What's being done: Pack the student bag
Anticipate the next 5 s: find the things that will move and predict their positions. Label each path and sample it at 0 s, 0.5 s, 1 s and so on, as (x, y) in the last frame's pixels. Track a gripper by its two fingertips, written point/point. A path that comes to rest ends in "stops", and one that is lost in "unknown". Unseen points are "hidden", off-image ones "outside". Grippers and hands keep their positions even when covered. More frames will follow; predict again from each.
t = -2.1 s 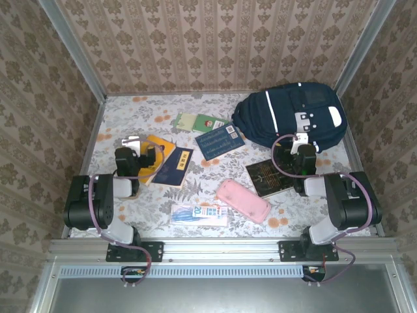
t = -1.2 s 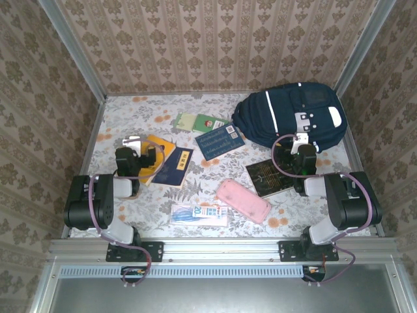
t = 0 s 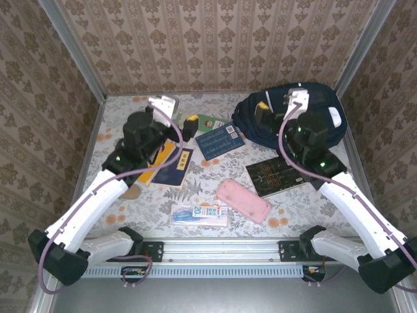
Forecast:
navy backpack: (291, 117) (291, 117) (291, 117) (291, 117) (291, 117) (291, 117) (291, 117) (291, 115) (281, 119) (261, 131) (250, 134)
robot's left gripper: (168, 105)/(194, 116) (171, 131)/(192, 127) (172, 143)/(191, 138) (176, 146)/(192, 140) (178, 146)/(194, 140) (178, 146)/(193, 140) (178, 146)/(193, 140) (177, 145)/(192, 139) (177, 140)/(192, 134) (177, 135)/(193, 131) (172, 147)/(189, 143)
robot's right gripper: (263, 104)/(291, 101) (276, 92)/(298, 101) (258, 107)/(278, 107) (263, 102)/(284, 104) (256, 110)/(277, 107) (247, 111)/(258, 109) (245, 115)/(250, 114) (250, 104)/(251, 104) (250, 95)/(251, 95) (215, 122)/(216, 123) (225, 112)/(238, 117)

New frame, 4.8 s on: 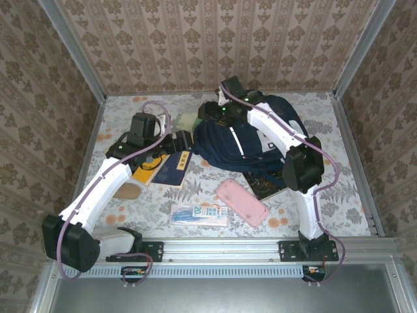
navy backpack: (251, 133) (249, 135) (249, 135) (248, 135) (249, 130) (249, 124) (248, 118) (248, 119) stops
black book: (272, 177) (272, 177) (272, 177) (272, 177) (268, 178) (265, 179) stops
robot's left gripper: (174, 144)/(191, 139) (174, 155)/(191, 151) (176, 156)/(192, 152) (178, 155)/(194, 151) (191, 153)/(207, 155) (214, 149)/(223, 153) (222, 141)/(231, 148) (224, 152)/(231, 162) (224, 151)/(230, 158) (225, 150)/(232, 158) (227, 154)/(234, 161)
robot's right gripper: (201, 116)/(216, 121) (235, 117)/(247, 122) (228, 132)/(233, 134) (227, 140)/(228, 140) (230, 120)/(231, 120) (235, 105)/(235, 106) (238, 98)/(238, 99) (239, 97)/(239, 97) (239, 100)/(240, 100) stops

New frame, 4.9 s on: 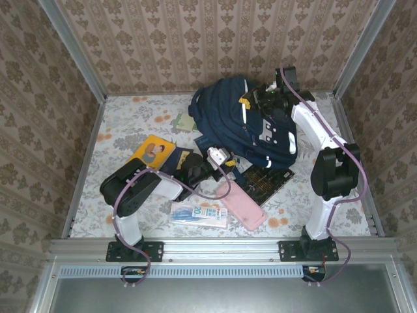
navy backpack: (246, 122) (246, 122) (246, 123) (246, 125) (249, 131) (253, 134) (254, 131) (255, 128) (256, 125) (256, 122) (253, 119)
pink pencil case: (241, 205) (241, 205) (241, 205) (240, 206) (234, 211) (230, 216) stops
black book: (263, 180) (263, 180) (263, 180) (262, 181) (260, 187) (257, 192) stops
clear packet with blue contents: (199, 215) (199, 215) (199, 215) (199, 215) (194, 216) (189, 216) stops
robot's left gripper: (228, 153)/(233, 161) (229, 153)/(235, 159) (233, 153)/(236, 157) (234, 159)/(234, 159) (227, 159)/(227, 160) (229, 149)/(229, 148) (230, 150)/(230, 150) (230, 154)/(230, 154) (229, 151)/(229, 151) (222, 146)/(222, 145) (220, 141)/(220, 141)
robot's right gripper: (240, 101)/(240, 102) (240, 101)/(240, 102) (240, 103)/(240, 103) (240, 106)/(241, 106) (244, 110)/(245, 111) (250, 117)/(262, 124) (244, 157)/(251, 167) (256, 157)/(257, 159) (265, 156)/(266, 157) (276, 153)/(277, 153) (278, 139)/(280, 140)

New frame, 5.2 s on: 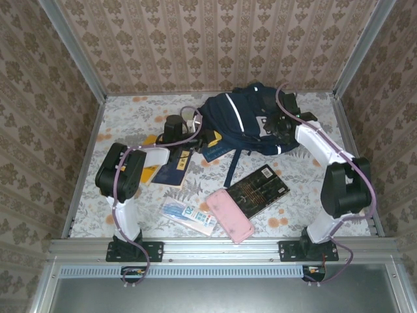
navy backpack: (251, 119) (255, 119) (256, 119) (256, 119) (257, 119) (259, 120) (259, 119) (261, 121) (262, 123) stops
robot's left gripper: (220, 138)/(220, 138) (231, 139)/(231, 139) (235, 141)/(235, 141) (232, 140)/(232, 140) (222, 137)/(222, 137) (221, 138)/(221, 138) (229, 129)/(229, 129) (236, 129)/(236, 129) (239, 132)/(239, 132) (237, 137)/(238, 135) (216, 131)/(221, 129)
robot's right gripper: (269, 128)/(279, 134) (245, 129)/(253, 144) (245, 137)/(246, 140) (250, 140)/(251, 141) (254, 141)/(254, 142) (262, 141)/(262, 142) (258, 135)/(268, 143) (248, 142)/(260, 139) (241, 139)/(253, 131) (244, 139)/(244, 139) (243, 143)/(243, 143)

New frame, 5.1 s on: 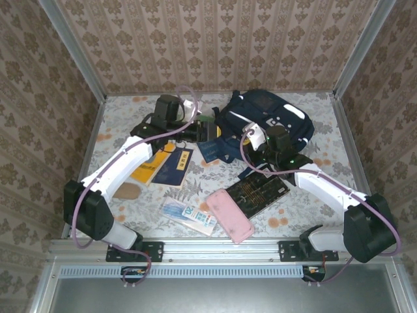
navy backpack: (263, 125) (262, 126) (262, 126) (262, 127) (262, 127) (262, 127) (263, 128) (259, 129) (238, 130) (236, 137) (238, 138)
green booklet: (203, 123) (203, 123) (203, 123) (203, 123) (203, 123) (203, 123) (203, 123) (203, 123) hidden (194, 134) (194, 135)
robot's left gripper: (214, 134)/(220, 133) (219, 142)/(228, 146) (223, 137)/(231, 146) (226, 137)/(230, 142) (227, 140)/(227, 141) (219, 133)/(219, 134) (215, 130)/(215, 130) (210, 132)/(211, 132) (206, 140)/(206, 140) (219, 161)/(219, 161) (232, 169)/(232, 169)
robot's right gripper: (242, 144)/(243, 143) (242, 145)/(242, 145) (241, 145)/(241, 145) (241, 146)/(242, 146) (242, 145)/(242, 145) (240, 145)/(241, 145) (245, 144)/(245, 144) (244, 141)/(245, 140) (242, 133)/(253, 123) (260, 133)/(268, 131) (257, 162)/(263, 172)

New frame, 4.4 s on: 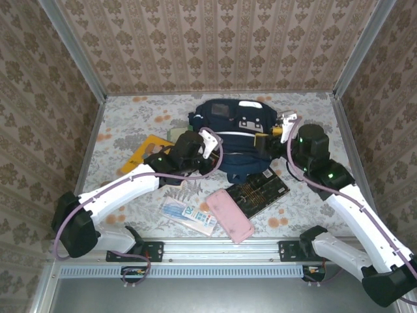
navy backpack: (235, 137) (238, 138) (240, 139) (241, 137) (243, 135) (244, 135) stops
robot's left gripper: (217, 158)/(217, 158) (229, 169)/(229, 169) (234, 169)/(234, 169) (232, 163)/(232, 163) (217, 153)/(217, 153) (205, 146)/(205, 146) (191, 135)/(200, 140) (186, 137)/(198, 140) (162, 148)/(175, 146) (161, 152)/(174, 150) (162, 152)/(174, 150)
robot's right gripper: (257, 135)/(270, 130) (260, 157)/(266, 167) (250, 161)/(255, 172) (253, 163)/(254, 164) (260, 158)/(260, 158) (261, 158)/(261, 158) (262, 158)/(263, 159) (255, 151)/(270, 157) (220, 195)/(241, 184) (217, 222)/(235, 205) (220, 222)/(237, 205)

